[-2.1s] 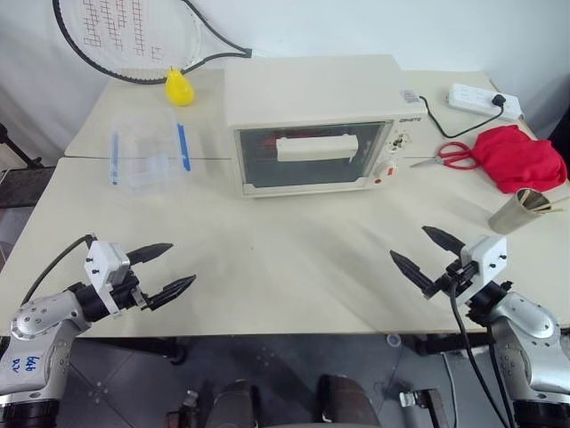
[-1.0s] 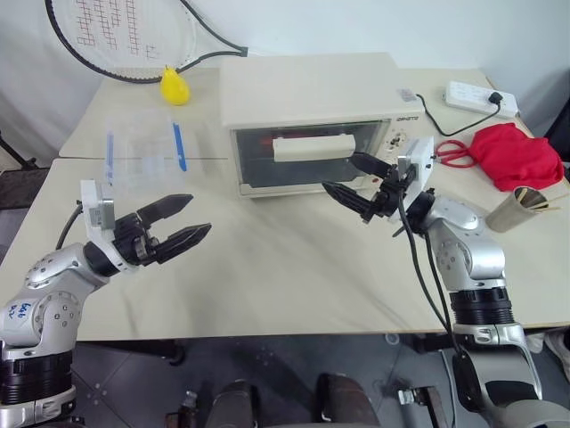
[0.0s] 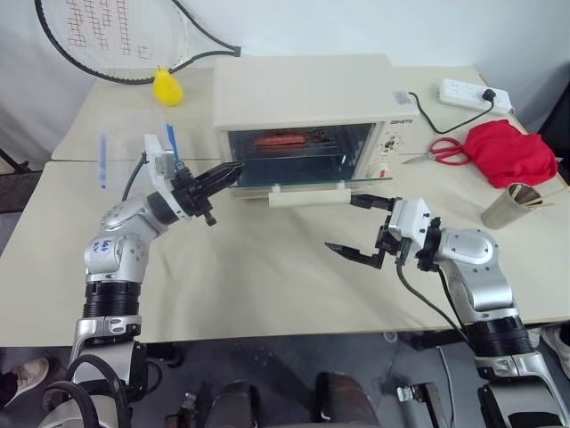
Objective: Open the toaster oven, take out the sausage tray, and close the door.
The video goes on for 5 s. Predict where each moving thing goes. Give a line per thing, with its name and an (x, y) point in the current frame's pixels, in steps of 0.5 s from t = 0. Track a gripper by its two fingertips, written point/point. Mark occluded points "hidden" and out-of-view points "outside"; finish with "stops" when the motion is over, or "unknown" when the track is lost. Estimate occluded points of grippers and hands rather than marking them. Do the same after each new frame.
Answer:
glass oven door with white handle: (308, 189) (310, 209) (306, 226) (302, 227) (297, 227) (291, 227) (289, 226) (287, 224) (292, 223) (301, 223) (303, 223)
metal baking tray: (290, 136) (296, 136) (295, 136) (290, 136) (284, 135) (277, 135) (277, 137) (278, 153) (288, 180) (300, 197) (300, 206)
red sausage on skewer: (281, 140) (285, 140) (285, 140) (280, 140) (274, 140) (266, 139) (266, 141) (267, 157) (276, 187) (286, 203) (284, 212)
red sausage on skewer: hidden hidden hidden hidden hidden hidden hidden hidden (281, 160) (293, 175) (289, 181)
left gripper: (243, 163)/(243, 169) (258, 198)/(259, 203) (260, 223)/(264, 230) (216, 211)/(232, 231) (196, 211)/(219, 237) (211, 191)/(232, 218) (225, 150)/(245, 175) (225, 137)/(244, 159) (228, 145)/(243, 167) (227, 164)/(237, 180) (227, 197)/(229, 200)
right gripper: (342, 198)/(324, 243) (386, 202)/(359, 243) (410, 191)/(377, 229) (338, 145)/(317, 183) (306, 134)/(295, 150) (296, 140)/(296, 146) (293, 150)/(294, 154) (295, 170)/(296, 174) (304, 202)/(305, 207) (314, 221)/(316, 226) (316, 230)/(318, 235)

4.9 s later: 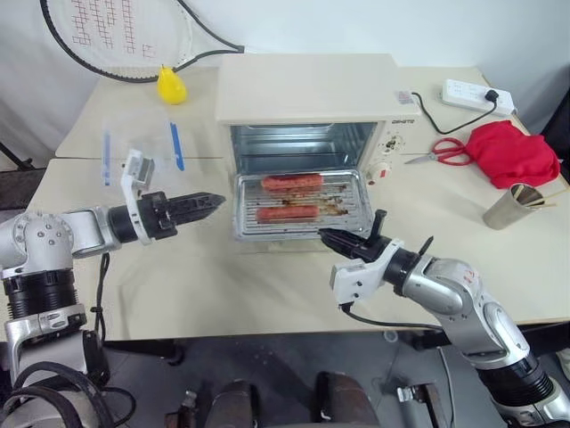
glass oven door with white handle: (303, 223) (303, 223) (303, 223) (303, 223) (305, 213) (309, 197) (313, 161) (317, 160) (321, 159) stops
metal baking tray: (303, 206) (289, 205) (287, 216) (238, 237) (198, 243) (164, 230) (139, 218) (215, 229) (293, 243) (313, 251) (333, 260)
red sausage on skewer: (287, 212) (274, 213) (273, 225) (226, 245) (191, 253) (166, 240) (147, 228) (209, 240) (276, 251) (298, 259) (320, 267)
red sausage on skewer: (292, 182) (276, 179) (277, 195) (225, 212) (179, 224) (139, 223) (110, 219) (183, 220) (260, 221) (291, 230) (322, 239)
left gripper: (224, 196)/(226, 200) (242, 199)/(240, 203) (248, 210)/(246, 215) (200, 236)/(198, 242) (163, 252)/(163, 257) (136, 247)/(137, 252) (117, 242)/(118, 246) (181, 240)/(181, 245) (250, 239)/(249, 243) (276, 241)/(275, 245) (302, 243)/(300, 247)
right gripper: (318, 230)/(320, 235) (308, 230)/(310, 235) (306, 241)/(310, 247) (359, 224)/(354, 239) (375, 219)/(373, 225) (377, 202)/(375, 207) (387, 172)/(385, 177) (425, 211)/(412, 235) (460, 247)/(437, 287) (468, 258)/(442, 299) (475, 268)/(446, 310)

